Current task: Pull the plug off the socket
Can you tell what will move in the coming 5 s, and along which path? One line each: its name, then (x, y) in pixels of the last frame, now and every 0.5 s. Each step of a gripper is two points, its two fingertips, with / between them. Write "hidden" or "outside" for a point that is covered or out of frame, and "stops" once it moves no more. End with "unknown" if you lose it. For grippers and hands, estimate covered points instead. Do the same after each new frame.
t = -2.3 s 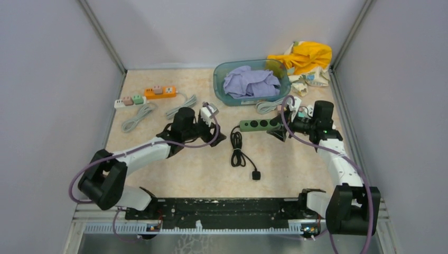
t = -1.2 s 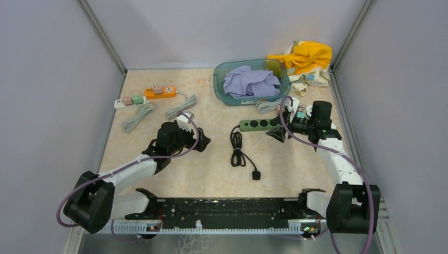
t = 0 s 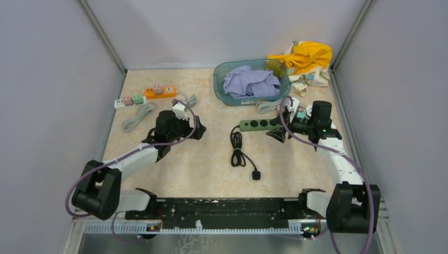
orange power strip: (160, 92) (160, 92) (160, 92) (160, 92) (160, 92) (164, 95) (176, 107) (193, 125) (200, 132) hidden hidden
bundled grey cable: (181, 107) (181, 107) hidden hidden (182, 107) (186, 113) (197, 131) (207, 155) (219, 163) (230, 165) (242, 167)
bundled black cable: (242, 153) (242, 153) (242, 153) (242, 153) (242, 153) (242, 153) (242, 153) (242, 153) (242, 153) (247, 152) (253, 150)
robot's left gripper: (189, 124)/(205, 128) (188, 121)/(205, 124) (187, 117)/(204, 118) (183, 108)/(200, 113) (176, 102)/(191, 106) (186, 108)/(190, 109) (199, 133)/(202, 133) (210, 157)/(212, 158) (220, 163)/(223, 163) (235, 166)/(237, 167) (252, 166)/(254, 167)
robot's right gripper: (266, 132)/(270, 121) (266, 132)/(270, 121) (265, 132)/(270, 122) (264, 133)/(269, 122) (264, 134)/(268, 124) (264, 134)/(268, 124) (264, 134)/(268, 123) (264, 134)/(268, 123) (264, 134)/(268, 123) (264, 134)/(268, 123) (270, 123)/(277, 113)

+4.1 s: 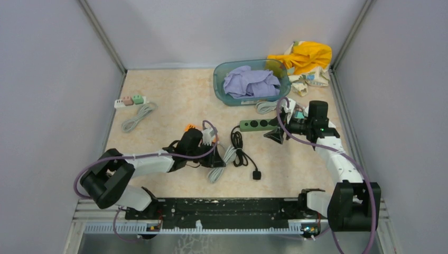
orange power strip: (202, 133) hidden hidden hidden hidden (223, 149) (223, 149) (223, 149) (223, 150) (224, 152) (227, 155)
bundled grey cable: (222, 164) (233, 166) (245, 167) (257, 168) stops
bundled black cable: (243, 153) (249, 151) (255, 150) (261, 148) stops
robot's left gripper: (223, 164)/(225, 165) (239, 166)/(242, 167) (256, 166)/(259, 167) (257, 163)/(265, 169) (247, 154)/(254, 165) (213, 135)/(228, 149) (193, 141)/(209, 150) (196, 146)/(210, 157) (200, 151)/(212, 164) (201, 150)/(212, 162) (206, 151)/(216, 166)
robot's right gripper: (264, 134)/(268, 123) (264, 134)/(269, 123) (271, 122)/(278, 112) (270, 122)/(278, 112) (268, 125)/(274, 114) (267, 126)/(272, 115) (260, 134)/(264, 121) (248, 147)/(247, 133) (228, 153)/(226, 141) (220, 153)/(219, 146) (226, 155)/(225, 151)

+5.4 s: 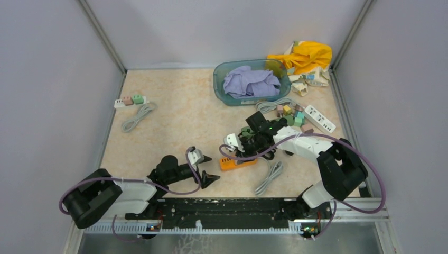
robot's left gripper: (212, 160)/(220, 176) (216, 161)/(223, 180) (217, 160)/(223, 179) (223, 158)/(229, 174) (228, 159)/(233, 172) stops

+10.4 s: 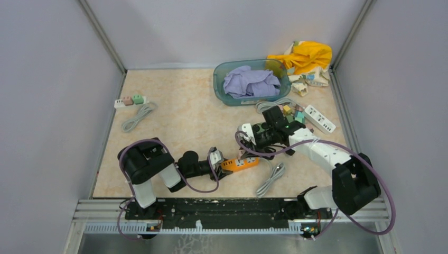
orange power strip: (240, 164) (240, 164) (240, 164) (239, 164) (239, 164) (239, 164) (239, 164) (238, 164) (237, 165) (232, 157) (218, 139)
pink cube plug: (242, 154) (249, 139) (255, 129) hidden hidden (293, 143) stops
bundled grey cable: (271, 180) (271, 180) (271, 180) (271, 180) (271, 180) (271, 180) (271, 180) (271, 181) (272, 183) (267, 175) (238, 153)
robot's left gripper: (230, 162)/(233, 172) (230, 162)/(233, 172) (230, 163)/(233, 172) (229, 163)/(233, 173) (229, 163)/(232, 173) (229, 164)/(232, 173) (229, 164)/(232, 173) (229, 163)/(232, 173) (227, 162)/(229, 173) (220, 154)/(224, 165) (206, 139)/(213, 148)
robot's right gripper: (240, 156)/(239, 151) (245, 141)/(245, 136) (266, 120)/(268, 117) (286, 119)/(289, 117) (290, 119)/(295, 116) (288, 122)/(295, 118) (277, 118)/(283, 111) (263, 135)/(265, 122) (262, 138)/(264, 125) stops

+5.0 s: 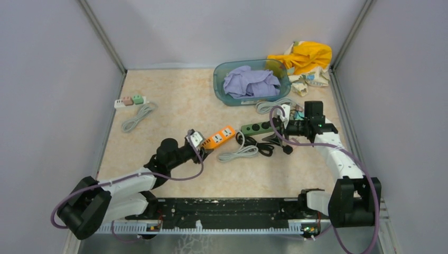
orange power strip: (218, 139) (208, 120) (198, 107) (197, 109) stops
bundled grey cable: (238, 153) (221, 132) (215, 113) (213, 110) stops
bundled black cable: (260, 145) (253, 138) stops
robot's left gripper: (206, 139)/(213, 148) (195, 123)/(203, 130) (189, 109)/(198, 113) (188, 109)/(198, 110) (180, 110)/(197, 110) (181, 103)/(196, 103) (182, 98)/(197, 100) (176, 107)/(192, 111) (172, 108)/(189, 113) stops
robot's right gripper: (262, 138)/(264, 126) (261, 138)/(263, 126) (261, 138)/(263, 126) (261, 139)/(263, 126) (261, 139)/(263, 126) (262, 136)/(264, 123) (262, 127)/(266, 115) (262, 116)/(270, 107) (267, 112)/(278, 105) stops

